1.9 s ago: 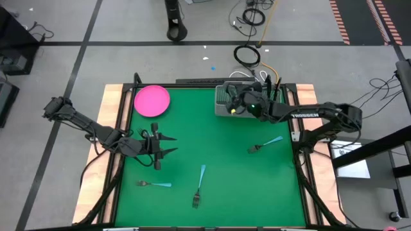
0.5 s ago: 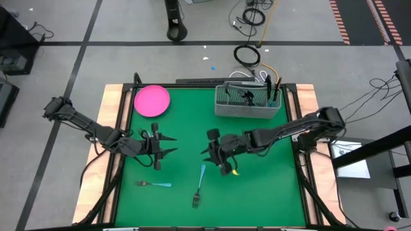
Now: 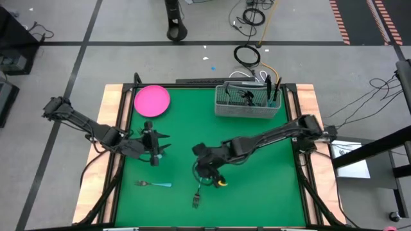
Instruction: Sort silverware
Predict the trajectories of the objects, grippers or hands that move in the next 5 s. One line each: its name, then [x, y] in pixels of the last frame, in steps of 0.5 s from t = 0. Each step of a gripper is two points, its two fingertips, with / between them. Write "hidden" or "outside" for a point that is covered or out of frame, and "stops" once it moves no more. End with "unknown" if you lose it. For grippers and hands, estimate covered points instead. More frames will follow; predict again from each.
large teal-handled fork: [199, 187] [199, 187] [199, 187] [199, 187] [199, 185] [197, 181] [206, 154] [217, 124] [228, 94] stops
robot's left gripper: [171, 137]/[172, 144] [162, 132]/[165, 139] [162, 133]/[165, 139] [162, 133]/[165, 139] [162, 133]/[165, 139] [162, 133]/[165, 139] [162, 133]/[165, 140] [163, 134]/[166, 140] [166, 134]/[168, 141] stops
robot's right gripper: [199, 175]/[196, 170] [203, 186]/[199, 183] [200, 189]/[196, 186] [201, 190]/[196, 187] [198, 187]/[198, 187] [194, 185]/[194, 185] [203, 164]/[203, 164] [219, 114]/[219, 114] [226, 88]/[226, 88] stops

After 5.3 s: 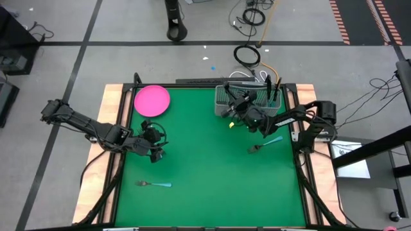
robot's left gripper: [166, 135]/[168, 142] [166, 136]/[168, 142] [166, 136]/[168, 142] [167, 136]/[169, 142] [161, 142]/[162, 148] [156, 140]/[154, 147] [157, 140]/[155, 146] [155, 139]/[153, 145] [152, 142]/[152, 145] [168, 133]/[168, 133] [193, 131]/[193, 131]
robot's right gripper: [228, 91]/[228, 91] [226, 92]/[229, 90] [232, 89]/[237, 86] [228, 96]/[233, 92] [220, 122]/[222, 116] [219, 136]/[220, 130] [219, 139]/[220, 133] stops

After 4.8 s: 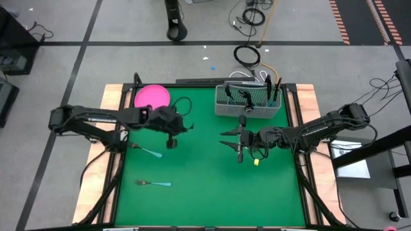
dark metal fork: [182, 130] [198, 134] [210, 136] [216, 136] [221, 135] [222, 127] [226, 113] [231, 96] stops
robot's left gripper: [185, 131]/[185, 131] [203, 135]/[203, 136] [213, 139]/[213, 139] [222, 138]/[222, 138] [222, 138]/[222, 138] [220, 132]/[220, 137] [202, 134]/[201, 141] [185, 127]/[186, 135] [186, 128]/[186, 135] [186, 128]/[186, 135] [189, 131]/[189, 138]
robot's right gripper: [219, 141]/[220, 135] [219, 141]/[220, 135] [219, 145]/[220, 135] [219, 143]/[219, 133] [219, 138]/[219, 135] [220, 133]/[220, 133] [223, 112]/[223, 112] [231, 91]/[232, 91] [232, 93]/[233, 92] [231, 94]/[234, 92] [233, 94]/[237, 91]

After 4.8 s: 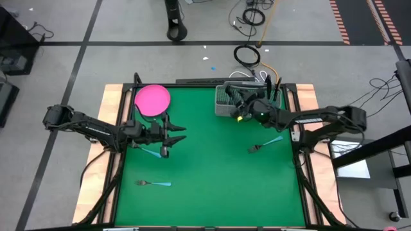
small teal-handled fork: [153, 184] [153, 184] [153, 184] [153, 184] [153, 184] [153, 184] [153, 184] [154, 184] [155, 182] [159, 177] [176, 161]
robot's left gripper: [186, 129]/[186, 136] [179, 137]/[179, 144] [151, 144]/[152, 149] [151, 146]/[152, 152] [146, 146]/[147, 152] [145, 149]/[145, 155] [154, 174]/[154, 180] [151, 179]/[152, 185] [150, 182]/[150, 183] [156, 181]/[156, 181] [176, 164]/[176, 164]
robot's right gripper: [232, 94]/[236, 91] [227, 113]/[229, 107] [220, 137]/[220, 131] [221, 137]/[221, 131] [222, 140]/[222, 134] [222, 142]/[222, 136] [222, 143]/[222, 137] [222, 145]/[222, 139] stops

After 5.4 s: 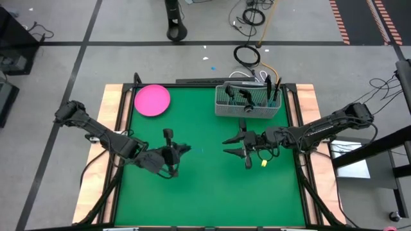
small teal-handled fork: [189, 148] [197, 144] [210, 149] [215, 150] [217, 148] [218, 146] [220, 138] [225, 119] [230, 100] [232, 94] [232, 96]
robot's left gripper: [190, 148]/[190, 148] [195, 143]/[195, 143] [212, 147]/[212, 147] [215, 147]/[215, 147] [217, 145]/[217, 145] [218, 144]/[218, 144] [219, 143]/[218, 142] [197, 120]/[197, 123] [188, 130]/[189, 139] [188, 138]/[188, 146] [188, 142]/[187, 150]
robot's right gripper: [223, 150]/[223, 144] [224, 151]/[223, 147] [218, 151]/[217, 148] [218, 153]/[217, 150] [218, 153]/[216, 149] [217, 149]/[216, 147] [217, 147]/[217, 147] [224, 116]/[224, 116] [230, 93]/[230, 93] [233, 90]/[233, 90] [234, 91]/[236, 89]

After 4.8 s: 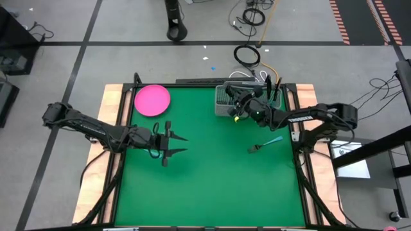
teal-handled fork: [265, 144] [265, 144] [265, 144] [265, 144] [265, 144] [265, 144] [265, 144] [264, 144] [263, 143] [248, 133] [233, 105]
robot's right gripper: [232, 91]/[234, 90] [235, 93]/[238, 91] [238, 119]/[240, 115] [256, 143]/[256, 137] [256, 149]/[256, 144] [256, 147]/[255, 142] [266, 148]/[264, 144] [265, 148]/[264, 143] [265, 145]/[265, 145] [244, 139]/[244, 139] [227, 110]/[227, 110]

